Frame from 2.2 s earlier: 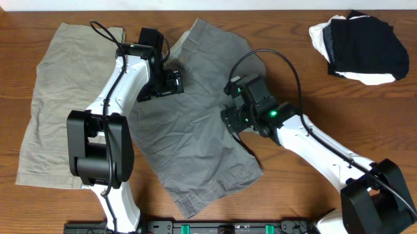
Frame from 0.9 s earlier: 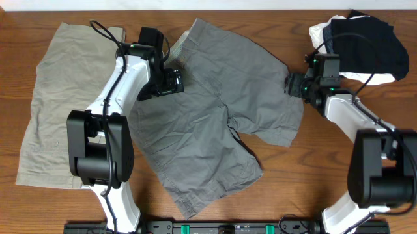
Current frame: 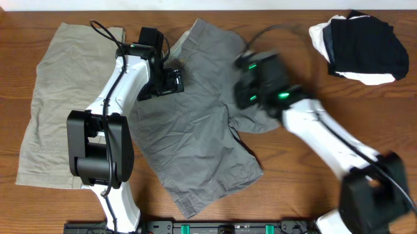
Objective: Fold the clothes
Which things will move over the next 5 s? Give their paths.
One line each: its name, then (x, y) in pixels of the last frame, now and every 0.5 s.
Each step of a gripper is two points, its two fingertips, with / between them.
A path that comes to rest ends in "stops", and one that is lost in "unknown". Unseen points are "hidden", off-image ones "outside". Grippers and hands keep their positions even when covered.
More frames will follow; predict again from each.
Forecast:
gray shorts: (201, 116) (201, 116) (201, 116) (201, 116) (203, 116) (206, 114) (206, 114) (204, 113) (203, 113) (202, 113) (212, 104)
robot's left gripper: (153, 95)/(180, 90) (153, 95)/(180, 89) (153, 95)/(180, 89) (153, 95)/(180, 89) (153, 94)/(180, 89) (153, 94)/(180, 88) (153, 91)/(180, 86) (138, 77)/(167, 71) (103, 70)/(132, 59) (103, 72)/(133, 61) (104, 75)/(133, 64)
robot's right gripper: (231, 93)/(232, 93) (234, 81)/(256, 74) (260, 72)/(280, 71) (237, 85)/(247, 84) (250, 98)/(250, 98) (292, 63)/(307, 63) (290, 56)/(310, 59) (247, 77)/(247, 77) (231, 116)/(231, 116) (235, 112)/(235, 112) (236, 129)/(236, 129)

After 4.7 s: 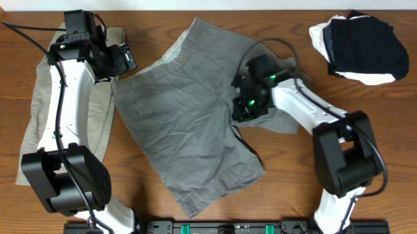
gray shorts: (202, 113) (218, 98) (231, 86) (232, 87) (232, 87) (228, 91) (222, 97) (218, 99) (216, 102) stops
robot's left gripper: (103, 72)/(133, 61) (104, 78)/(134, 67) (108, 91)/(137, 80) (129, 102)/(155, 96) (140, 100)/(150, 98) (146, 108)/(147, 108) (138, 137)/(138, 136) (134, 140)/(134, 139) (134, 137)/(137, 133) (126, 136)/(136, 129) (123, 156)/(137, 149)
robot's right gripper: (233, 120)/(233, 120) (240, 125)/(240, 125) (264, 83)/(271, 82) (249, 78)/(267, 72) (244, 88)/(258, 82) (246, 93)/(253, 91) (258, 88)/(271, 88) (259, 84)/(274, 83) (249, 85)/(262, 84) (260, 108)/(278, 107) (249, 146)/(270, 144)

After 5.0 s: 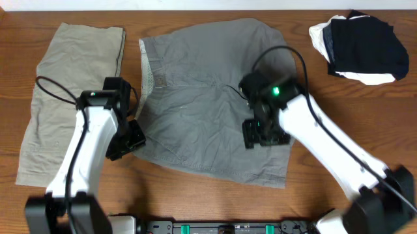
gray shorts: (216, 102) (216, 102) (216, 102) (216, 102) (216, 102) (216, 102) (211, 99) (207, 103) (204, 119) (202, 127) (202, 127)
robot's left gripper: (123, 156)/(137, 149) (130, 156)/(145, 149) (132, 159)/(150, 153) (132, 159)/(153, 151) (135, 151)/(153, 144) (144, 147)/(144, 147) (135, 144)/(136, 144) (136, 157)/(137, 157) (129, 151)/(129, 151) (127, 136)/(127, 136) (131, 128)/(131, 128)
robot's right gripper: (249, 146)/(270, 144) (260, 177)/(284, 179) (265, 185)/(290, 188) (262, 183)/(288, 188) (260, 173)/(282, 178) (271, 172)/(271, 172) (296, 143)/(296, 143) (316, 134)/(316, 134) (321, 91)/(322, 92) (287, 98)/(297, 99) (244, 165)/(258, 157)

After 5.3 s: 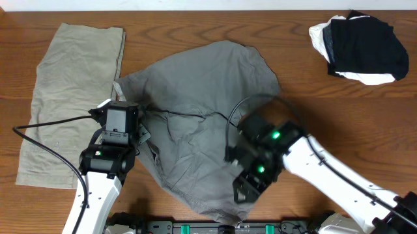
gray shorts: (202, 127) (202, 127) (202, 127) (202, 127) (202, 127) (209, 115) (214, 109) stops
robot's left gripper: (131, 128)/(131, 127) (131, 128)/(131, 128) (131, 127)/(131, 127) (131, 127)/(131, 127) (131, 128)/(132, 127) (131, 131)/(135, 129) (138, 132)/(141, 129) (140, 130)/(143, 128) stops
robot's right gripper: (236, 202)/(249, 189) (234, 220)/(248, 200) (234, 206)/(252, 195) (237, 168)/(251, 166) (244, 163)/(257, 164) (257, 136)/(270, 140) (270, 114)/(285, 116) (269, 120)/(287, 121) (257, 170)/(277, 166) (264, 183)/(290, 185) (260, 186)/(285, 189)

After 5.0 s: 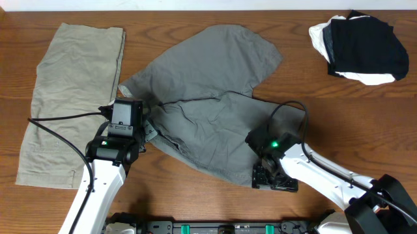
gray shorts: (216, 107) (211, 100) (207, 92) (205, 86) (212, 91) (219, 97) (221, 98) (218, 97) (212, 96) (209, 95) (208, 95)
robot's left gripper: (140, 129)/(143, 127) (141, 128)/(142, 128) (138, 129)/(138, 129) (139, 134)/(140, 134) (150, 137)/(151, 137) (142, 138)/(143, 138) (138, 129)/(139, 128) (136, 104)/(137, 104) (129, 99)/(141, 90) (116, 104)/(144, 88) (125, 114)/(153, 101)
robot's right gripper: (259, 186)/(284, 189) (266, 191)/(266, 191) (272, 139)/(272, 139) (291, 101)/(291, 101) (310, 102)/(310, 102) (321, 110)/(321, 110) (288, 71)/(288, 71) (275, 60)/(275, 60) (259, 58)/(265, 57) (244, 59)/(270, 55) (243, 44)/(270, 38)

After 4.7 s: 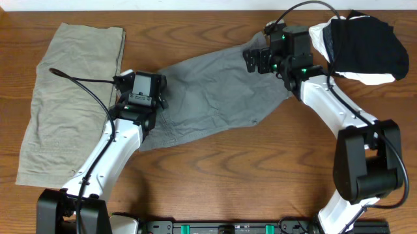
gray shorts: (208, 95) (207, 95) (207, 96) (207, 96) (207, 96) (207, 96) (207, 96) (207, 96) (207, 96) (201, 100) (197, 103)
robot's left gripper: (124, 111)/(153, 97) (125, 114)/(153, 101) (130, 115)/(158, 103) (129, 131)/(159, 119) (130, 127)/(148, 119) (127, 130)/(144, 122) (121, 132)/(139, 123) (127, 127)/(145, 118) (139, 117)/(140, 117) (127, 122)/(128, 122) (122, 126)/(122, 126)
robot's right gripper: (244, 53)/(271, 47) (236, 47)/(262, 39) (231, 53)/(256, 46) (237, 67)/(263, 59) (251, 73)/(251, 73) (250, 78)/(250, 78) (250, 79)/(250, 79) (251, 79)/(251, 79) (252, 79)/(252, 79) (250, 78)/(253, 77) (248, 76)/(252, 74)

